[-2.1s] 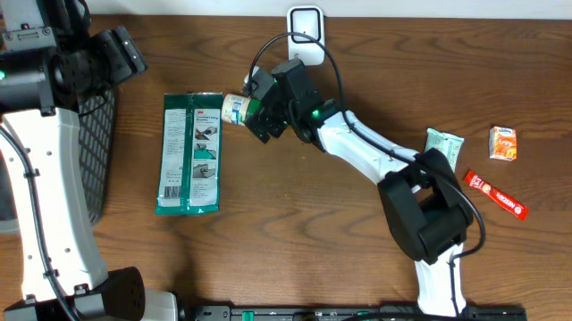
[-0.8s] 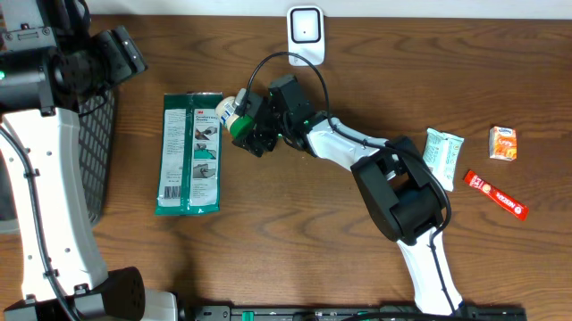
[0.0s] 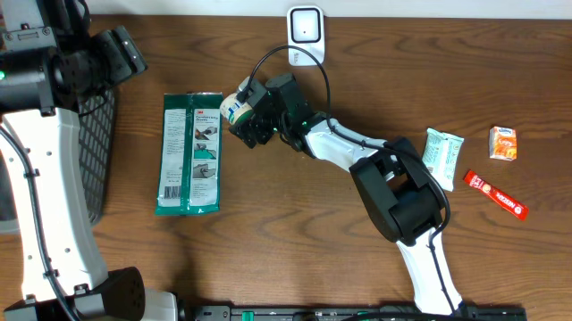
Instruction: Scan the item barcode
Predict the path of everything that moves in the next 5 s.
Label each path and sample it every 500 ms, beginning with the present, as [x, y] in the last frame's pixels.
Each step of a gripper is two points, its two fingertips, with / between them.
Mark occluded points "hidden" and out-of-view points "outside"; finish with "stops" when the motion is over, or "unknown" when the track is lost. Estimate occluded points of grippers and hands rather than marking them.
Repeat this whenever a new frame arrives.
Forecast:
white jar with green lid: [240, 113] [240, 116] [279, 141] [299, 155] [295, 161] [290, 167] [295, 172] [301, 177] stops
robot's right gripper: [231, 128]/[252, 106] [236, 130]/[250, 116] [275, 148]/[291, 136] [313, 182]/[331, 171] [316, 173]/[336, 161] [285, 181]/[301, 164] [295, 195]/[313, 170] [295, 200]/[317, 168] [282, 163]/[310, 129] [379, 123]/[379, 123] [400, 141]/[400, 141]

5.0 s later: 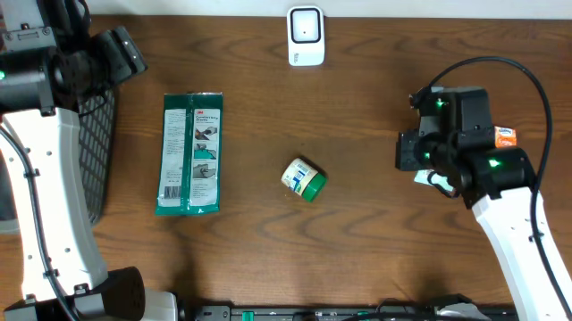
white jar with green lid: [304, 179] [304, 179] [304, 179] [304, 179] [303, 180] [302, 181] [305, 181] [314, 179] [332, 178] [333, 186] [333, 187]
robot's right gripper: [400, 141]/[400, 141] [358, 165]/[365, 165] [319, 194]/[347, 172] [305, 203]/[328, 172] [300, 205]/[322, 175] [299, 200]/[315, 179] [301, 204]/[317, 184] [312, 199]/[329, 182] [332, 181]/[357, 169] [325, 195]/[348, 184] [318, 199]/[354, 181]

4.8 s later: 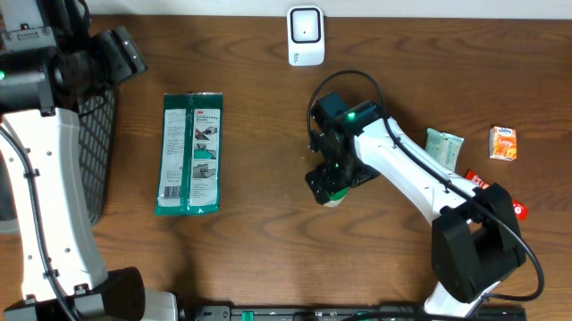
white jar with green lid: [333, 187] [333, 187] [333, 187] [333, 187] [333, 187] [333, 187] [333, 187] hidden [323, 169] [322, 171] [324, 173]
robot's right gripper: [318, 200]/[354, 182] [313, 169]/[353, 152] [326, 148]/[326, 148] [298, 157]/[343, 151] [306, 186]/[350, 185] [304, 185]/[347, 184] [309, 193]/[349, 193] [316, 179]/[340, 171] [322, 184]/[340, 149] [301, 187]/[336, 167] [294, 169]/[335, 176]

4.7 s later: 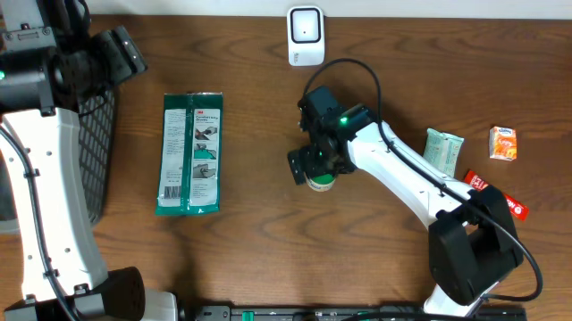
white jar with green lid: [322, 173] [325, 173] [327, 173] [328, 171] [328, 171] [328, 171] [328, 171] [328, 171] [334, 170] stops
robot's right gripper: [294, 174]/[334, 165] [298, 169]/[333, 179] [318, 172]/[341, 176] [321, 180]/[343, 170] [327, 190]/[354, 158] [298, 170]/[341, 165] [312, 164]/[349, 183] [321, 160]/[343, 180] [321, 166]/[346, 171] [325, 184]/[346, 157] [313, 169]/[346, 141]

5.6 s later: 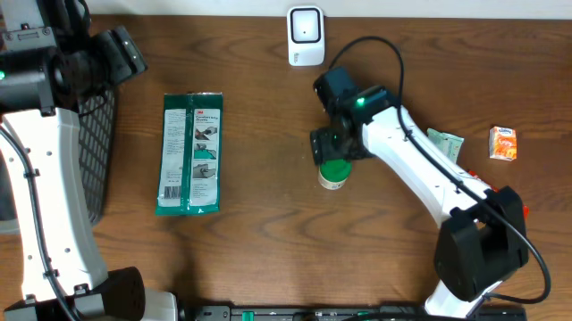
white jar with green lid: [334, 171] [333, 171] [333, 171] [333, 170] [331, 134] [324, 52] [314, 16] hidden hidden hidden [300, 10]
robot's right gripper: [318, 156]/[354, 152] [311, 168]/[343, 164] [316, 174]/[346, 170] [320, 172]/[342, 169] [314, 149]/[339, 146] [318, 47]/[348, 43] [301, 35]/[328, 28] outside [293, 6]/outside [292, 15]/[314, 6] [294, 12]/[316, 4]

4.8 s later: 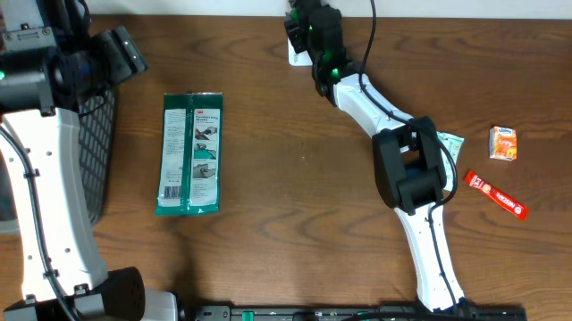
white jar with green lid: [299, 11] [301, 10] hidden [460, 103] [472, 126] [479, 142] stops
robot's left gripper: [97, 78]/[137, 55] [97, 78]/[137, 55] [97, 78]/[137, 55] [97, 78]/[137, 55] [97, 77]/[137, 55] [97, 78]/[137, 55] [97, 78]/[137, 55] [97, 78]/[137, 55] [97, 77]/[137, 55] [97, 78]/[137, 55] [135, 86]/[140, 83]
robot's right gripper: [292, 13]/[314, 4] [295, 12]/[317, 4] [301, 21]/[324, 16] [411, 60]/[442, 58] [469, 128]/[494, 135] [453, 132]/[495, 144] [460, 116]/[499, 128] [385, 97]/[386, 97] [230, 138]/[260, 127] [215, 168]/[249, 153] [238, 152]/[262, 146]

